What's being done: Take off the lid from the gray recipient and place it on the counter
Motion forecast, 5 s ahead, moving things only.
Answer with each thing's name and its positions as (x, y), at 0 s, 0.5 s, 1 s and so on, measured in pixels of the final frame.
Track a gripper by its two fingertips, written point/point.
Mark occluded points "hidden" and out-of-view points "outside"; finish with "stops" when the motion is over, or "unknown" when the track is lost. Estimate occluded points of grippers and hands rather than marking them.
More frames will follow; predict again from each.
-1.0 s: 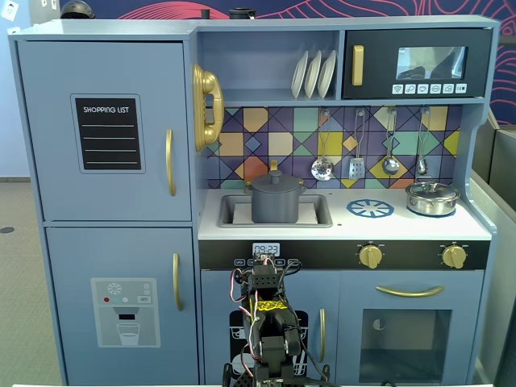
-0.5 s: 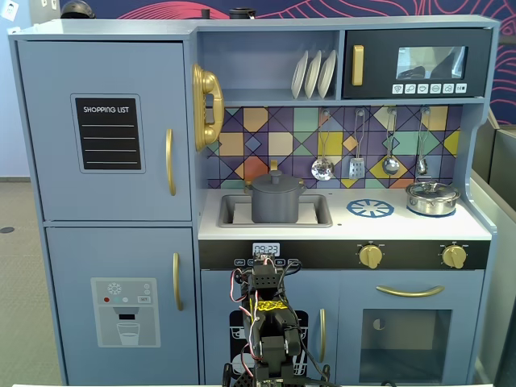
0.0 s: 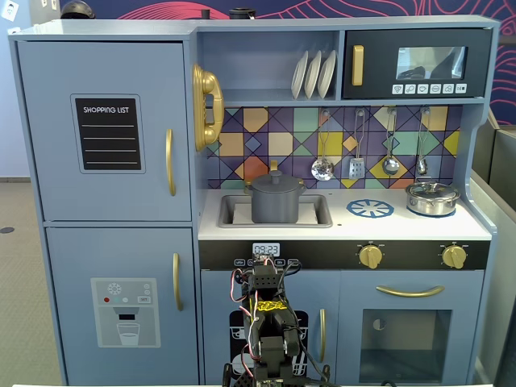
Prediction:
gray round lid: (276, 182) (276, 182) (276, 182) (276, 182) (276, 182) (276, 182) (276, 182) (279, 177) (284, 170) (314, 172) (342, 192)
black robot gripper: (262, 278)/(267, 278) (259, 216)/(265, 216) (263, 192)/(274, 192) (264, 176)/(281, 177) (264, 173)/(283, 175) (268, 174)/(283, 175) (270, 174)/(280, 174) (274, 169)/(283, 169) (279, 163)/(288, 163) (309, 166)/(318, 167) (338, 186)/(347, 187)

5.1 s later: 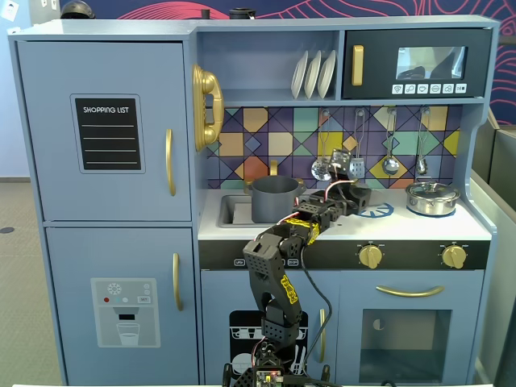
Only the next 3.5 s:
gray round lid: (347, 196) (360, 213) (362, 218) stops
black robot gripper: (344, 189)/(353, 191) (355, 205)/(364, 207) (358, 209)/(367, 211) (357, 210)/(369, 214) (332, 205)/(348, 211) (288, 244)/(298, 247) (267, 275)/(274, 275) (266, 279)/(271, 279)

